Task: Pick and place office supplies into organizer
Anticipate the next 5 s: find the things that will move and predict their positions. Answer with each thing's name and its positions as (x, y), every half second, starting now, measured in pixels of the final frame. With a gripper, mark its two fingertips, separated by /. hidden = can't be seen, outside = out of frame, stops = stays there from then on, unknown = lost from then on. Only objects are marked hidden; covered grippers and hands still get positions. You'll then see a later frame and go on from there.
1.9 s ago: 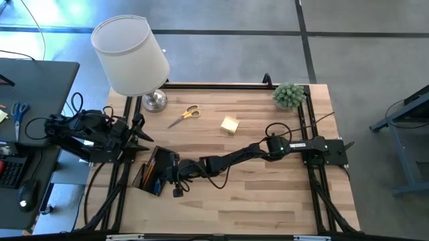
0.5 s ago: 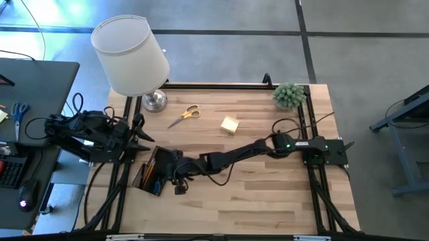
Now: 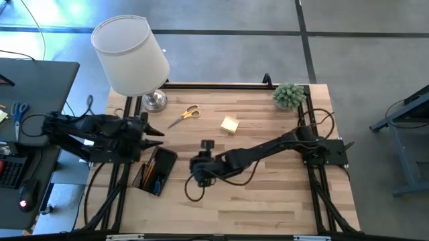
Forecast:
yellow-handled scissors: (187, 115) (187, 115) (187, 115) (187, 115) (187, 115) (187, 115) (187, 116) (188, 116) (191, 118) (195, 121) (197, 133)
robot's left gripper: (164, 136)/(163, 143) (175, 133)/(176, 140) (180, 123)/(182, 129) (181, 120)/(183, 125) (178, 115)/(181, 120) (181, 114)/(183, 119) (181, 116)/(184, 121) (182, 118)/(183, 119) (184, 119)/(184, 121) (190, 122)/(191, 123) (190, 132)/(190, 134)
robot's right gripper: (194, 161)/(194, 157) (212, 160)/(212, 157) (215, 158)/(216, 155) (218, 162)/(219, 159) (218, 166)/(218, 163) (218, 166)/(218, 163) (218, 167)/(218, 164) (218, 166)/(218, 163) (217, 166)/(218, 163) (218, 163)/(218, 160) (220, 152)/(221, 149)

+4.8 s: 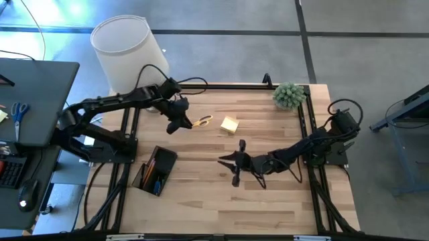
yellow-handled scissors: (198, 124) (196, 146) (189, 157) (190, 157) (188, 159) (181, 165) (164, 170) (154, 169) stops
robot's left gripper: (191, 126)/(191, 127) (189, 147)/(188, 148) (185, 155)/(184, 156) (183, 155)/(181, 157) (183, 153)/(181, 156) (174, 129)/(170, 137) (155, 124)/(152, 130) (160, 127)/(158, 130) (168, 125)/(167, 129) (163, 126)/(161, 130) (163, 119)/(162, 122)
robot's right gripper: (218, 162)/(218, 159) (218, 151)/(219, 144) (203, 162)/(202, 151) (203, 158)/(203, 153) (202, 159)/(202, 158) (197, 162)/(197, 161) (173, 166)/(173, 165) (164, 161)/(164, 160) (166, 162)/(165, 161) (164, 164)/(164, 163) (165, 165)/(164, 164)

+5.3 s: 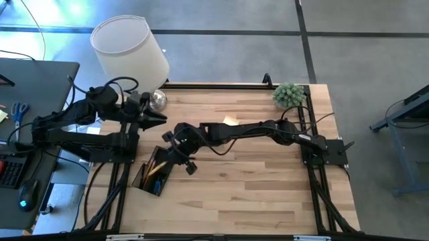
yellow-handled scissors: (156, 170) (154, 176) (174, 182) (202, 186) stops
robot's left gripper: (167, 119)/(166, 121) (166, 119)/(166, 122) (165, 122)/(164, 124) (168, 128)/(168, 130) (174, 161)/(173, 164) (191, 185)/(190, 188) (206, 184)/(205, 187) (211, 171)/(210, 180) (209, 176)/(208, 182) (212, 176)/(211, 182) (211, 175)/(211, 179)
robot's right gripper: (165, 165)/(164, 164) (164, 169)/(161, 165) (167, 160)/(165, 156) (204, 163)/(203, 158) (223, 180)/(224, 175) (241, 185)/(243, 180) stops

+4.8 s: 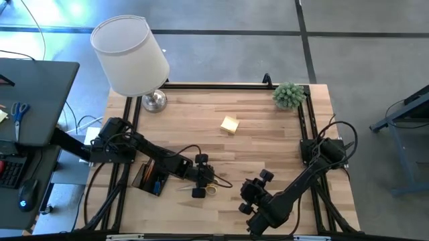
yellow-handled scissors: (200, 187) (200, 187) (197, 184) (173, 173) (153, 165) (150, 164) (148, 164) (146, 164) (144, 164) (144, 169) (144, 174)
robot's left gripper: (212, 174)/(211, 180) (210, 177)/(210, 178) (211, 179)/(211, 180) (188, 166)/(188, 167) (162, 156)/(162, 156) (155, 158)/(155, 158) (152, 157)/(152, 157) (148, 155)/(148, 155) (148, 155)/(148, 155) (144, 166)/(144, 166) (148, 170)/(148, 170)
robot's right gripper: (243, 183)/(246, 179) (243, 184)/(245, 180) (242, 184)/(245, 180) (239, 186)/(242, 181) (216, 179)/(218, 175) (183, 184)/(183, 178) (178, 170)/(177, 165) (179, 167)/(179, 162) (182, 168)/(182, 163) (185, 174)/(185, 168) (186, 178)/(186, 173)

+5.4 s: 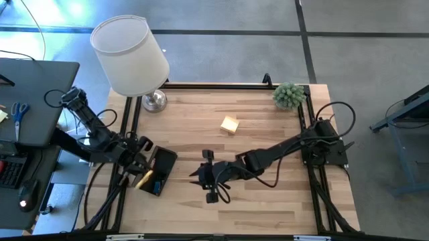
robot's left gripper: (152, 173)/(152, 173) (134, 183)/(134, 183) (152, 166)/(152, 166) (143, 167)/(143, 167) (143, 176)/(143, 176) (152, 177)/(151, 178) (153, 175)/(151, 177) (155, 173)/(153, 175) (154, 175)/(153, 175) (157, 169)/(154, 173) (144, 159)/(139, 165)
robot's right gripper: (190, 182)/(190, 176) (191, 181)/(191, 176) (181, 194)/(180, 189) (180, 191)/(179, 186) (179, 190)/(179, 185) (179, 189)/(179, 184) (172, 186)/(172, 181) (160, 196)/(159, 191) (154, 187)/(154, 182) (153, 182)/(153, 177) (152, 183)/(152, 178)

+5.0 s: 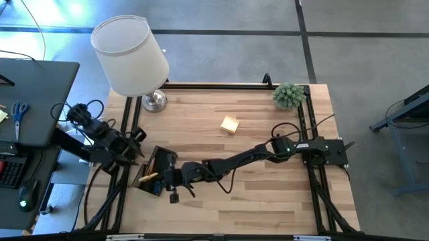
robot's left gripper: (144, 159)/(139, 165) (134, 150)/(129, 157) (129, 148)/(124, 155) (129, 148)/(124, 155) (131, 149)/(126, 156) (131, 150)/(126, 157) (133, 147)/(128, 154) (136, 145)/(132, 153) stops
robot's right gripper: (152, 183)/(152, 178) (149, 180)/(149, 175) (156, 178)/(156, 171) (163, 170)/(162, 162) (153, 168)/(153, 160) (155, 167)/(155, 160) (155, 174)/(155, 167) (151, 174)/(151, 168) (179, 158)/(180, 152) (224, 140)/(225, 135) (225, 139)/(226, 134)

